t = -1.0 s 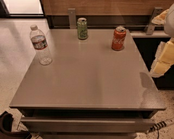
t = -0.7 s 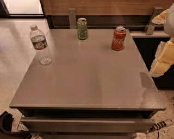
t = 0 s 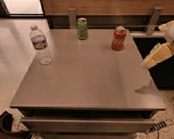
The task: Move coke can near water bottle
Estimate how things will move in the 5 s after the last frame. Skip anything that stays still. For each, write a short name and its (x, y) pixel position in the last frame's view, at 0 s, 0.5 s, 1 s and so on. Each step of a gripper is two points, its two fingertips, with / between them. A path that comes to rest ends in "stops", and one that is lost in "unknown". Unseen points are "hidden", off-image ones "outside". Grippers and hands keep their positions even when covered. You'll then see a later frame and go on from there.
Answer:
robot gripper with yellow fingers: (142, 66)/(159, 27) (137, 56)/(159, 25) (132, 47)/(159, 23) (130, 46)/(154, 25) (127, 46)/(148, 28) (122, 47)/(140, 32) (118, 46)/(132, 32) (115, 44)/(126, 31) (112, 40)/(119, 33) (112, 40)/(118, 34) (111, 40)/(117, 34)

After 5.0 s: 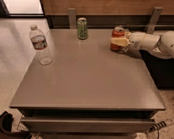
red coke can: (117, 39) (113, 40) (109, 40) (101, 44) (85, 53) (71, 55) (63, 57) (59, 58) (55, 60) stops
robot gripper with yellow fingers: (111, 40)/(117, 34) (106, 42)/(112, 34) (101, 43)/(108, 34) (92, 47)/(100, 37) (76, 56)/(84, 45) (63, 59)/(70, 47) (55, 61)/(63, 48) (51, 62)/(58, 50) (46, 64)/(54, 51) (46, 64)/(53, 50) (45, 64)/(53, 50)

